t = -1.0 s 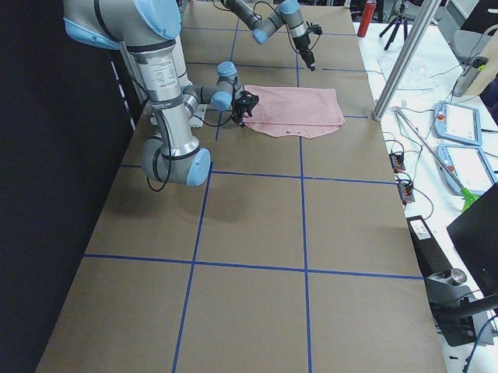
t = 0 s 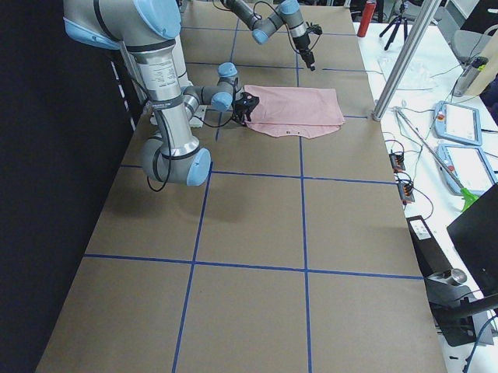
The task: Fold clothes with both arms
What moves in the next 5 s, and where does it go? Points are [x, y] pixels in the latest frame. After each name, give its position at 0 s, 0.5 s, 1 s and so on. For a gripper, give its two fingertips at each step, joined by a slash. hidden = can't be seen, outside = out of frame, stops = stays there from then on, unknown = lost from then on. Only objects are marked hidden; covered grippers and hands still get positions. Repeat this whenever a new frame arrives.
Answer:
pink garment: [293, 110] [294, 110] [295, 110] [295, 110] [295, 110] [295, 110] [294, 110] [294, 110] [286, 110] [276, 111] [281, 113]
robot's left gripper: [309, 69]/[313, 71] [308, 69]/[312, 71] [287, 66]/[291, 68] [255, 78]/[259, 81] [246, 83]/[249, 88] [243, 86]/[246, 90] [243, 87]/[245, 91] [243, 88]/[243, 88] [237, 69]/[237, 69] [250, 66]/[250, 66] [278, 74]/[278, 74]
robot's right gripper: [250, 121]/[245, 127] [248, 122]/[248, 122] [248, 115]/[248, 116] [248, 115]/[248, 116] [247, 115]/[247, 115] [247, 114]/[247, 114] [247, 114]/[247, 114] [247, 112]/[247, 112] [235, 104]/[235, 104] [245, 96]/[245, 96] [279, 103]/[278, 103]

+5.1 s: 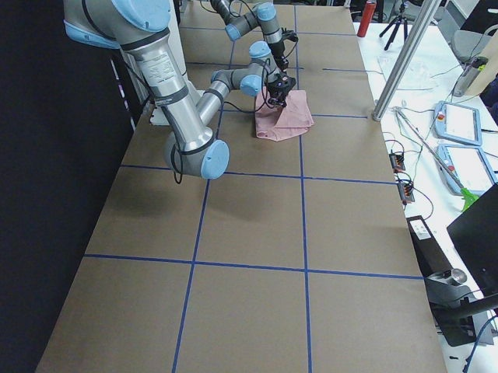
robot's left gripper: [283, 75]/[283, 75] [300, 81]/[300, 82] [315, 76]/[318, 80] [315, 67]/[317, 71] [317, 36]/[315, 40] [316, 8]/[313, 12] outside outside/[296, 0] outside outside outside/[286, 2]
robot's right gripper: [283, 105]/[283, 105] [301, 114]/[301, 114] [327, 119]/[321, 127] [336, 120]/[328, 135] [343, 157]/[340, 176] [341, 205]/[347, 228] [334, 214]/[340, 239] [320, 220]/[328, 246] [318, 219]/[326, 245] [315, 212]/[323, 238] [304, 220]/[311, 246]

